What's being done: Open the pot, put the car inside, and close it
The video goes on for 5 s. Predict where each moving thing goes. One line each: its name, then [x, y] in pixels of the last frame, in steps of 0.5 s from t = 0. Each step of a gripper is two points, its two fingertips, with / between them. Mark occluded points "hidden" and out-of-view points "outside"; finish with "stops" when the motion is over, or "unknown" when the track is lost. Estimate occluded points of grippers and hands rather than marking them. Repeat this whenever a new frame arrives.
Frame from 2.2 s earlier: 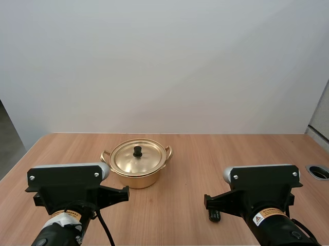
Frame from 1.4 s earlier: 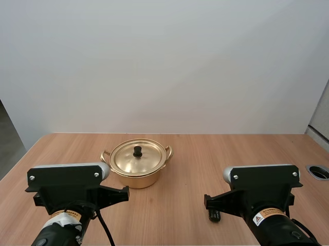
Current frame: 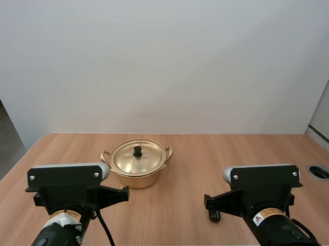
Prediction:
robot's left gripper: [96, 173]/[96, 173] [96, 173]/[96, 173] [96, 173]/[96, 173] [96, 173]/[96, 173] [93, 165]/[93, 165] [71, 98]/[71, 98] [113, 74]/[118, 76] [115, 99]/[140, 109] [124, 139]/[144, 143] [127, 149]/[146, 154] [133, 151]/[140, 153]
robot's right gripper: [234, 182]/[234, 182] [234, 182]/[234, 182] [234, 182]/[234, 182] [234, 182]/[234, 182] [235, 181]/[235, 181] [274, 126]/[274, 126] [241, 154]/[241, 154] [231, 155]/[231, 155] stops

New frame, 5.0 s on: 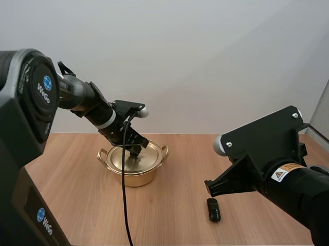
gold lid with black knob: [135, 156] [132, 99] [115, 21] [122, 14] [122, 14] [122, 15] [112, 10] [99, 7] [101, 31] [112, 76] [131, 138]
black toy car: [213, 210] [213, 210] [213, 210] [213, 210] [213, 210] [213, 201] [178, 159] [142, 150] [135, 159] [139, 164] [138, 165]
robot's left gripper: [133, 151]/[140, 153] [142, 90]/[150, 92] [105, 11]/[119, 15] [108, 0]/[124, 4] [108, 0]/[124, 5] [109, 2]/[125, 6] outside outside outside/[97, 0] [106, 72]/[117, 75] [130, 129]/[137, 133]
robot's right gripper: [232, 155]/[232, 155] [230, 167]/[230, 167] [213, 192]/[229, 187] [207, 198]/[225, 193] [206, 205]/[225, 200] [213, 210]/[223, 206] [186, 157]/[194, 152] [135, 150]/[142, 145] [135, 152]/[136, 152] [183, 104]/[183, 104] [226, 76]/[226, 76]

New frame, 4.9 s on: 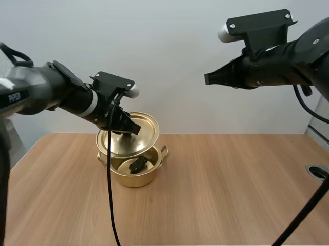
gold lid with black knob: [128, 135] [136, 149] [135, 155] stops
robot's left gripper: [125, 125]/[133, 128] [134, 144]/[140, 148] [132, 149]/[141, 154] [108, 110]/[129, 120] [98, 122]/[126, 125] [115, 133]/[147, 139] [85, 157]/[118, 158] [75, 177]/[107, 175] [81, 175]/[82, 175] stops
robot's right gripper: [226, 76]/[226, 76] [226, 90]/[226, 90] [226, 91]/[226, 91] [232, 85]/[232, 85] [224, 79]/[224, 79] [235, 107]/[235, 107] [239, 129]/[239, 129] [236, 165]/[236, 165] [223, 172]/[223, 172] [234, 169]/[234, 169] [238, 181]/[238, 181]

